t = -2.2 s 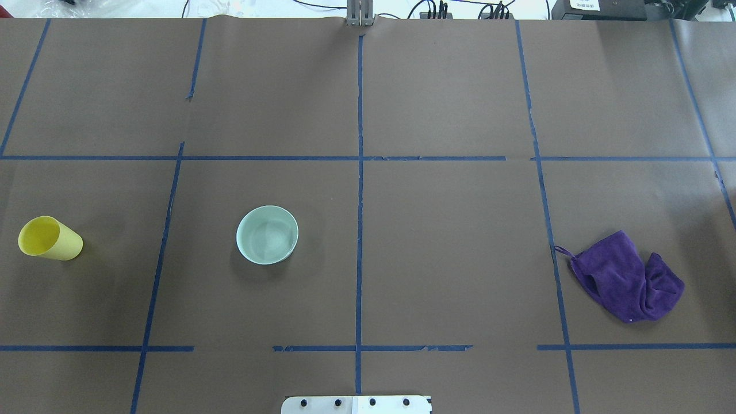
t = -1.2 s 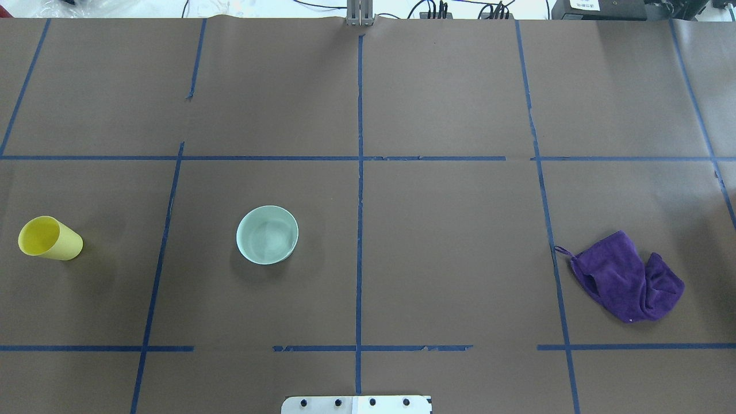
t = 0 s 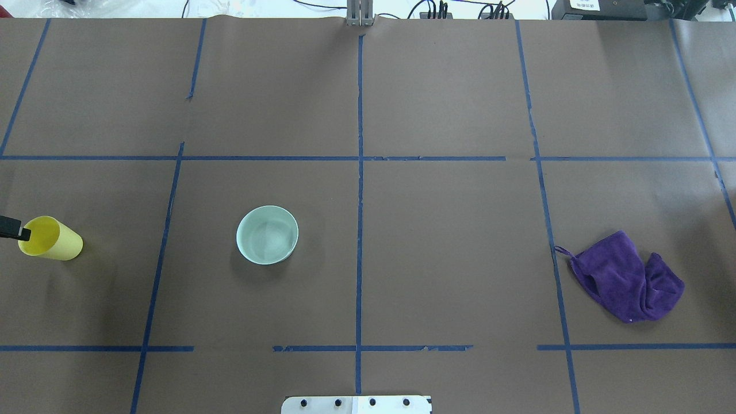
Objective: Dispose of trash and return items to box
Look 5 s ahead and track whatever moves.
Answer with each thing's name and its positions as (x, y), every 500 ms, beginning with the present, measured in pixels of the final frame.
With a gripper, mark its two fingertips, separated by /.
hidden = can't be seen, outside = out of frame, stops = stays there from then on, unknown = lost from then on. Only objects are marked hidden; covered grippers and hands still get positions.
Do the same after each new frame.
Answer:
yellow cup: (49, 238) (49, 238) (49, 238) (49, 232) (21, 207) hidden hidden hidden hidden hidden hidden
purple cloth: (624, 277) (624, 277) (624, 277) (624, 277) (624, 277) (624, 277) (624, 277) (624, 278) (624, 281) (629, 283) (662, 243)
left gripper: (28, 240)/(31, 231) (42, 249)/(46, 240) (40, 249)/(42, 241) (36, 240)/(39, 232) outside outside outside outside outside outside outside
right gripper: outside outside outside outside outside outside (652, 232)/(655, 243) (614, 278)/(619, 289) (615, 292)/(619, 301) (637, 285)/(640, 293) outside

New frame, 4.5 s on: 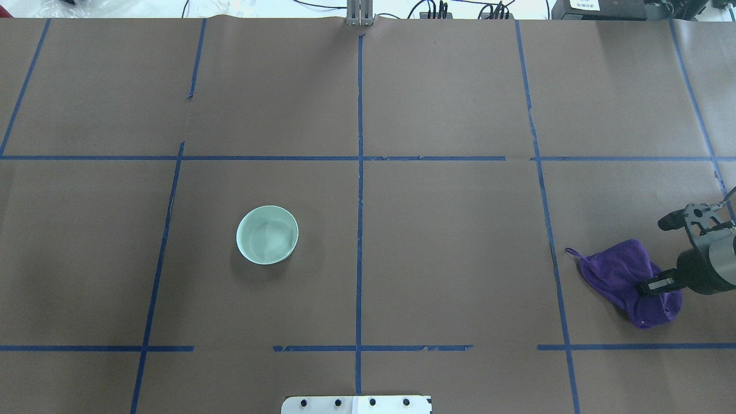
purple cloth: (629, 283) (662, 242) (696, 201) (720, 171) hidden hidden hidden hidden hidden hidden hidden
left gripper: outside outside outside outside outside outside outside outside outside (146, 174)/(149, 162) (186, 193)/(189, 180)

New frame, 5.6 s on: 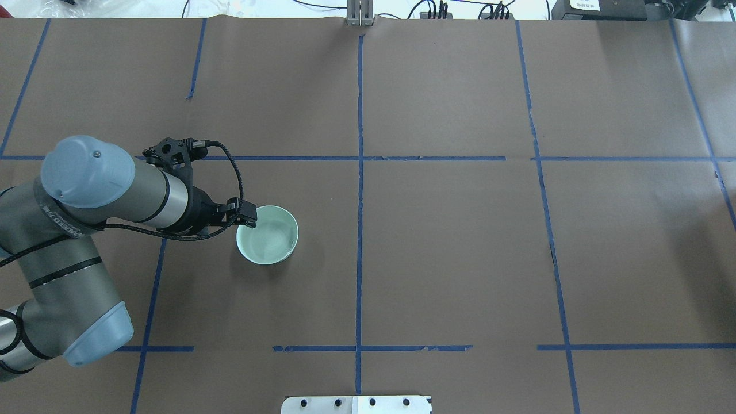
pale green bowl: (267, 235) (267, 235) (267, 235) (259, 223) (249, 210) (149, 172) (38, 132) hidden hidden hidden hidden
left gripper: (253, 227)/(256, 212) (259, 232)/(264, 219) (259, 240)/(264, 230) (247, 228)/(252, 219) (233, 211)/(237, 203) (129, 170)/(133, 161) (16, 126)/(20, 117) outside outside outside outside

